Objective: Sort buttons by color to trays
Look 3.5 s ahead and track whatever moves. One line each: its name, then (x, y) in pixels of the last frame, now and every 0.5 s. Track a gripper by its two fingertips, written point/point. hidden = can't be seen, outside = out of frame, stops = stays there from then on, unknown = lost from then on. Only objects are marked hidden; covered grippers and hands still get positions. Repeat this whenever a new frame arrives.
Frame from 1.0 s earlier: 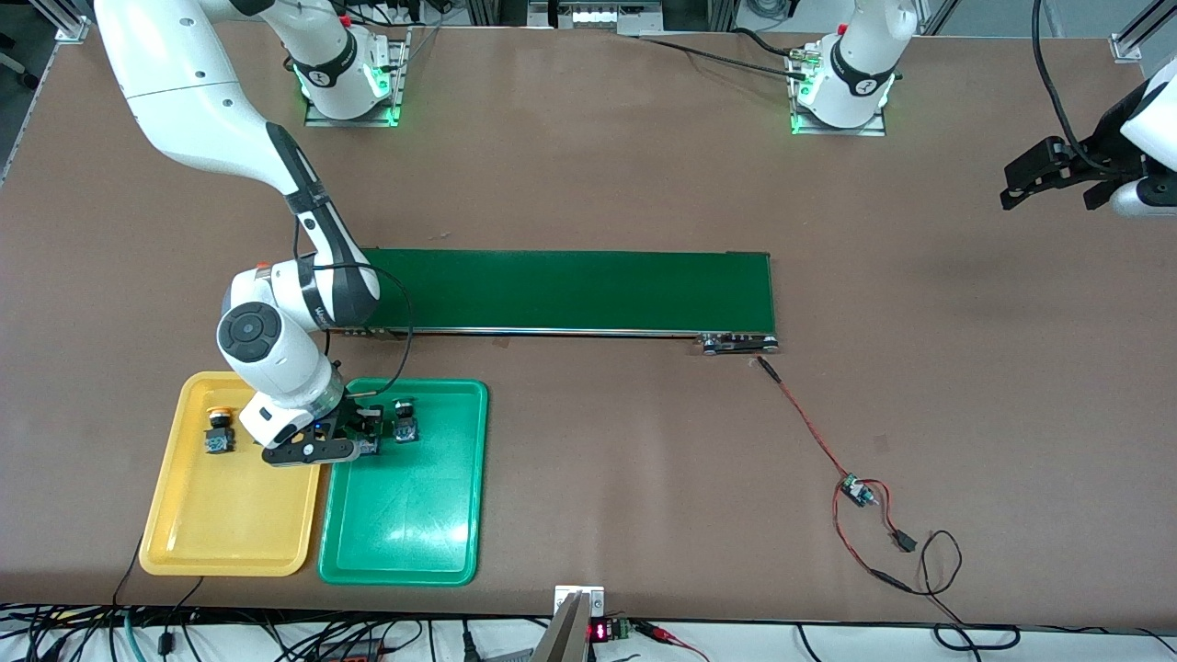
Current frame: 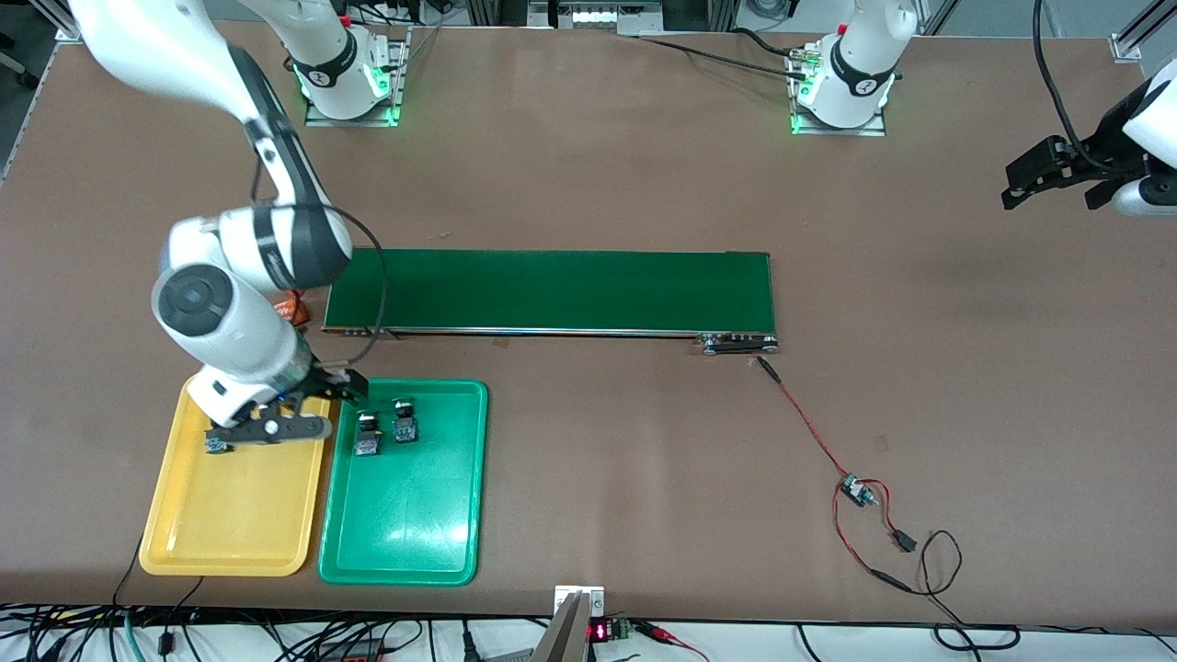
robot's right gripper: (291, 403)/(351, 400) (207, 324)/(277, 326) (114, 266)/(187, 269) (88, 206)/(164, 209) (94, 205)/(168, 209) (97, 216)/(169, 221) (119, 225)/(192, 227) (121, 232)/(193, 233)

